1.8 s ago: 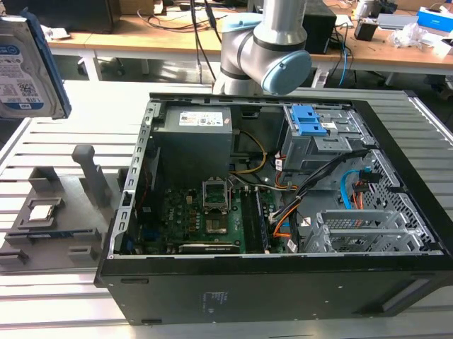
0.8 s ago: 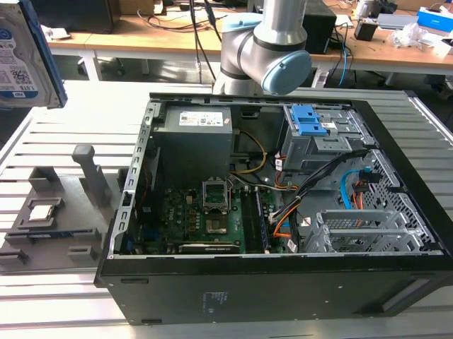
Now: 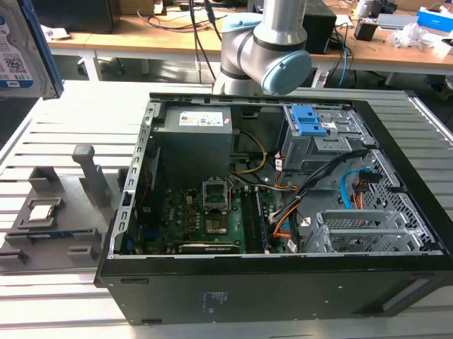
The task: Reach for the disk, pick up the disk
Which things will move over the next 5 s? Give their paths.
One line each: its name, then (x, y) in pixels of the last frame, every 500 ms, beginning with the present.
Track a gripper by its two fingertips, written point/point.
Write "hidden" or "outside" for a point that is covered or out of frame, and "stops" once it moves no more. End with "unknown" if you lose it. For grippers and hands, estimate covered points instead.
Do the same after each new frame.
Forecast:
hard disk in blue caddy: (6, 42) (3, 35) (1, 31) (1, 30) (8, 31) (15, 31) (22, 32) (30, 32) (38, 33) (46, 33) (52, 34)

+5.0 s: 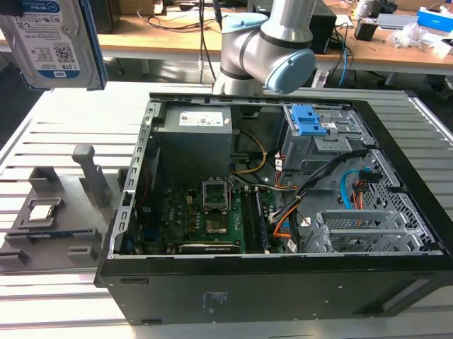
hard disk in blue caddy: (52, 34) (63, 34) (75, 35) (86, 35) (97, 36) (107, 36) (116, 36) (125, 37) (134, 37) (144, 38) (156, 38)
black two-finger gripper: (12, 16)/(21, 8) (24, 16)/(32, 9) (36, 16)/(44, 9) (49, 17)/(56, 10) (62, 17)/(68, 10) (73, 18)/(80, 11) (84, 18)/(89, 11) (94, 19)/(99, 12) (104, 19)/(109, 12) (116, 20)/(120, 13) (130, 20)/(133, 13)

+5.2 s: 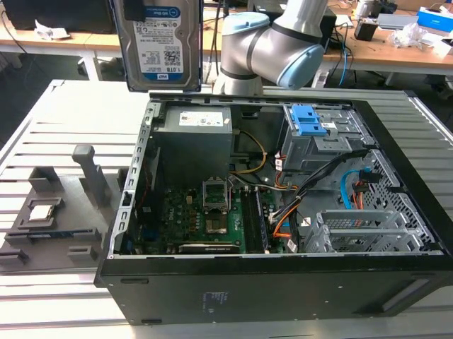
hard disk in blue caddy: (161, 38) (172, 39) (184, 39) (196, 40) (209, 40) (221, 41) (229, 41) (235, 42) (237, 42) (239, 44) (239, 48)
black two-finger gripper: (135, 20)/(139, 13) (148, 21)/(151, 14) (161, 21)/(164, 14) (175, 22)/(177, 15) (190, 22)/(191, 15) (202, 23)/(203, 16) (211, 24)/(211, 17) (217, 24)/(217, 17) (219, 25)/(219, 17) (221, 26)/(221, 19) (221, 31)/(221, 23)

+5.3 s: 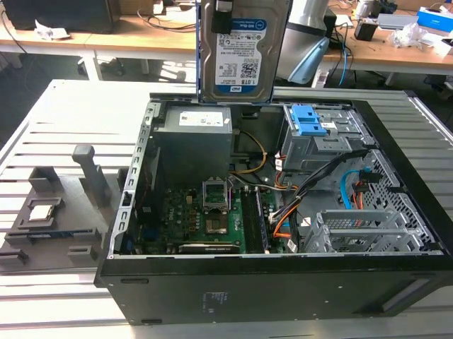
hard disk in blue caddy: (240, 51) (241, 55) (242, 59) (243, 63) (244, 67) (244, 70) (245, 72) (245, 75) (246, 78) (246, 81) (247, 84)
black two-finger gripper: (222, 33)/(222, 25) (222, 37)/(222, 30) (222, 42)/(222, 34) (223, 46)/(222, 38) (223, 50)/(222, 41) (223, 53)/(223, 44) (224, 55)/(223, 46) (224, 58)/(223, 49) (224, 61)/(223, 52) (224, 64)/(224, 55) (225, 67)/(224, 57)

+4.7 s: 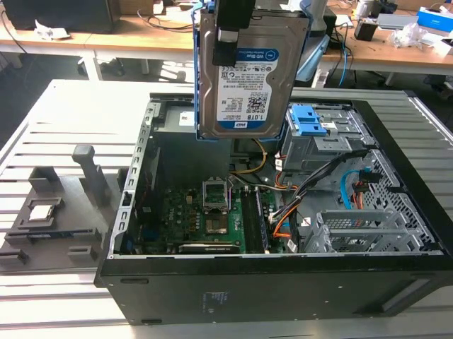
hard disk in blue caddy: (246, 83) (247, 85) (247, 88) (248, 90) (248, 92) (249, 95) (250, 99) (250, 102) (251, 106) (252, 110) (253, 114)
black two-finger gripper: (224, 66)/(224, 56) (225, 68)/(224, 58) (225, 71)/(224, 61) (225, 73)/(224, 63) (225, 75)/(224, 65) (225, 79)/(225, 69) (226, 82)/(225, 72) (226, 86)/(226, 76) (227, 90)/(226, 79) (227, 94)/(226, 83) (227, 98)/(226, 87)

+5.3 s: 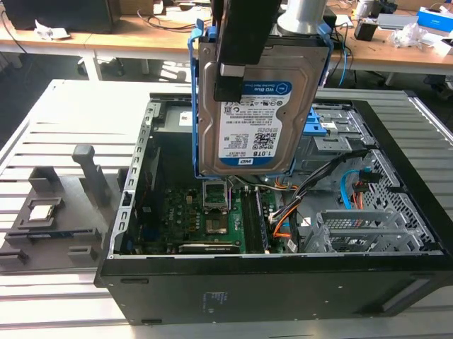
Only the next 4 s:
hard disk in blue caddy: (253, 116) (254, 120) (255, 125) (256, 133) (254, 142) (253, 150) (252, 156) (250, 161) (249, 167)
black two-finger gripper: (227, 101)/(226, 90) (228, 105)/(227, 93) (228, 110)/(227, 98) (228, 120)/(228, 107) (227, 131)/(227, 118) (226, 140)/(226, 127) (226, 148)/(225, 135) (225, 154)/(225, 141) (224, 162)/(224, 149)

